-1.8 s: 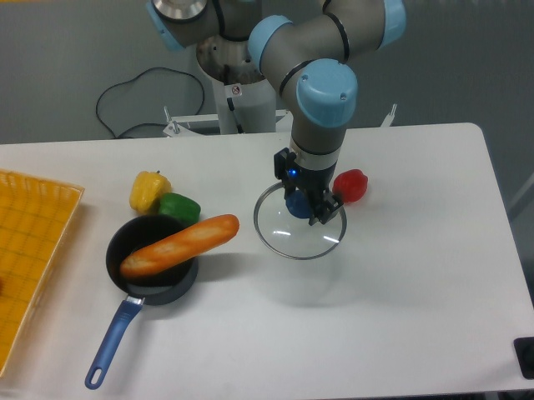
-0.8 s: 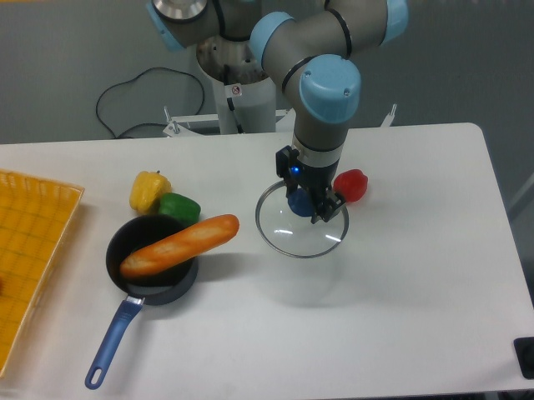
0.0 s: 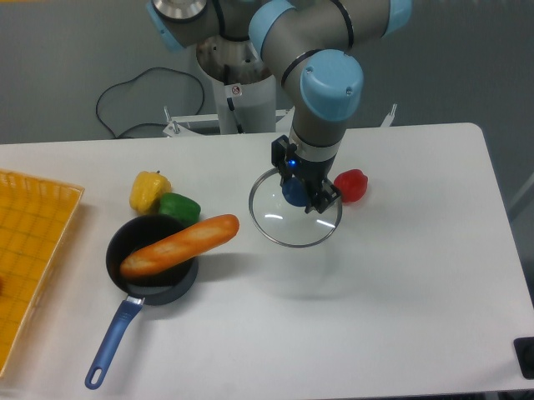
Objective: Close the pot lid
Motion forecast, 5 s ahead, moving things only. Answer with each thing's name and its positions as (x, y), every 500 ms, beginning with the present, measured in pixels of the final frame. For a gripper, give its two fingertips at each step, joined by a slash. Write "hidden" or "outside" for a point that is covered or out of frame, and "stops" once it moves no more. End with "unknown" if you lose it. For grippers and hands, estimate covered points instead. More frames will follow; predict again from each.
glass lid with blue knob: (295, 208) (281, 198) (260, 204) (239, 210) (218, 213) (202, 213) (189, 218) (180, 231) (173, 237) (168, 242) (164, 246)
gripper: (306, 205)/(288, 186) (292, 197)/(275, 178) (265, 197)/(246, 178) (247, 207)/(226, 190) (227, 214)/(207, 198) (208, 213)/(188, 197) (194, 217)/(174, 202) (186, 230)/(166, 215) (177, 237)/(158, 221) (175, 240)/(155, 225) (171, 242)/(151, 227)

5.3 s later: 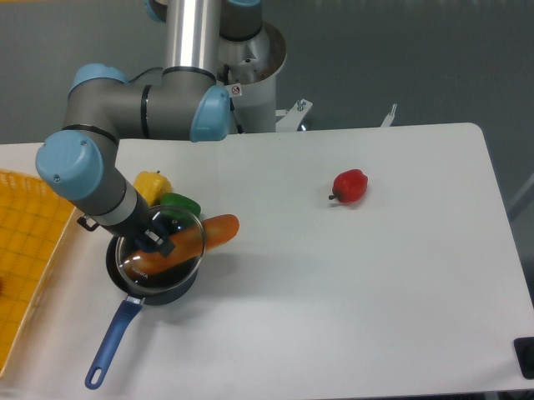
gripper: (165, 249)/(146, 234) (163, 250)/(145, 235) (165, 248)/(147, 233) (158, 251)/(140, 235) (155, 250)/(137, 234) (155, 251)/(137, 236) (153, 255)/(135, 239) (154, 263)/(127, 239) (154, 261)/(125, 235) (156, 251)/(124, 224) (252, 235)/(221, 202)

